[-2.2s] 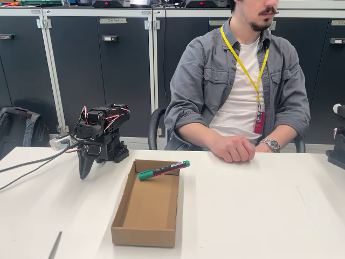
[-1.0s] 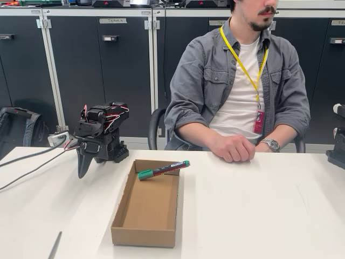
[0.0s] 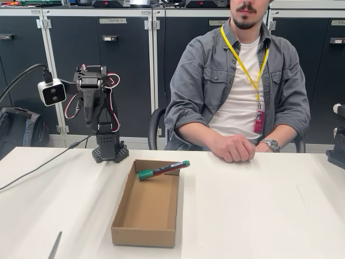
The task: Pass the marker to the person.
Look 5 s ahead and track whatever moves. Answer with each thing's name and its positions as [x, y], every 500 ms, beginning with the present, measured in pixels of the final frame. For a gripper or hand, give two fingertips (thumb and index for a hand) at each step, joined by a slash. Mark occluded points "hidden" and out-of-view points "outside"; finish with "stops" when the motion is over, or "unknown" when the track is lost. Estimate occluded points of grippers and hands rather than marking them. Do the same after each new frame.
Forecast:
gripper: [90, 122]/[90, 122] [120, 123]/[120, 123] [161, 150]/[161, 150] [158, 154]/[158, 154] [158, 163]/[157, 165] [162, 163]/[161, 168] [156, 165]/[155, 174] [143, 168]/[143, 179] [141, 170]/[141, 181] [133, 162]/[133, 171] [130, 164]/[130, 172]

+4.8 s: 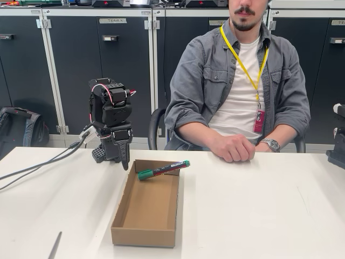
gripper: [128, 165]/[127, 173] [134, 168]/[136, 176] [141, 172]/[146, 179] [152, 173]/[150, 178] [151, 172]/[148, 181] [154, 174]/[149, 184] [152, 167]/[150, 181] [148, 169]/[148, 188] [154, 176]/[149, 194] [150, 168]/[146, 189] [154, 167]/[154, 190]

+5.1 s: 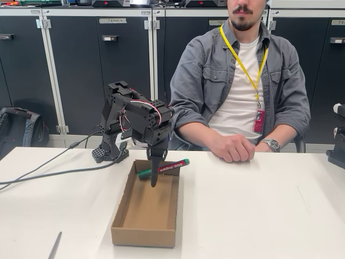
green-capped marker: [163, 169] [164, 172] [164, 174] [163, 180] [151, 199] [150, 201] [152, 201] [157, 194] [158, 174] [157, 159] [174, 136]
shallow cardboard box: [148, 203] [148, 203] [148, 203] [148, 203] [148, 203] [148, 203] [148, 203] [158, 202] [157, 200] [155, 200] [154, 201]
hand (grey sleeve) on the right: [251, 149]/[251, 159] [234, 149]/[232, 157] [217, 149]/[213, 156] [208, 149]/[202, 155] [228, 145]/[222, 153] [240, 145]/[234, 156] [243, 145]/[236, 157] [243, 145]/[236, 158] [242, 145]/[236, 157] [231, 135]/[234, 144] [218, 126]/[238, 133]
gripper: [154, 167]/[154, 190] [152, 167]/[150, 190] [150, 168]/[144, 191] [155, 178]/[143, 200] [156, 182]/[145, 202] [154, 191]/[142, 211] [154, 203]/[150, 208] [161, 197]/[160, 200] [167, 177]/[166, 178] [162, 162]/[162, 162] [172, 142]/[173, 138]

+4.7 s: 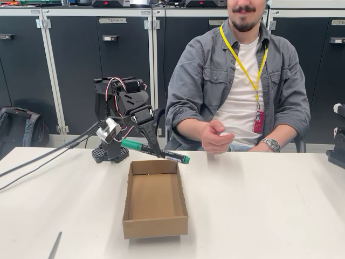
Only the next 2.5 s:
green-capped marker: [155, 152] [187, 125] [219, 98] [237, 89] [236, 105] [236, 115]
shallow cardboard box: [155, 200] [153, 202] [150, 204] stops
hand (grey sleeve) on the right: [223, 129]/[233, 136] [215, 124]/[241, 131] [207, 120]/[249, 126] [202, 119]/[255, 125] [201, 125]/[258, 128] [201, 128]/[259, 129]
gripper: [164, 155]/[164, 153] [185, 129]/[187, 124] [229, 88]/[229, 82] [248, 88]/[249, 84] [245, 100]/[246, 98] [239, 119]/[240, 119]

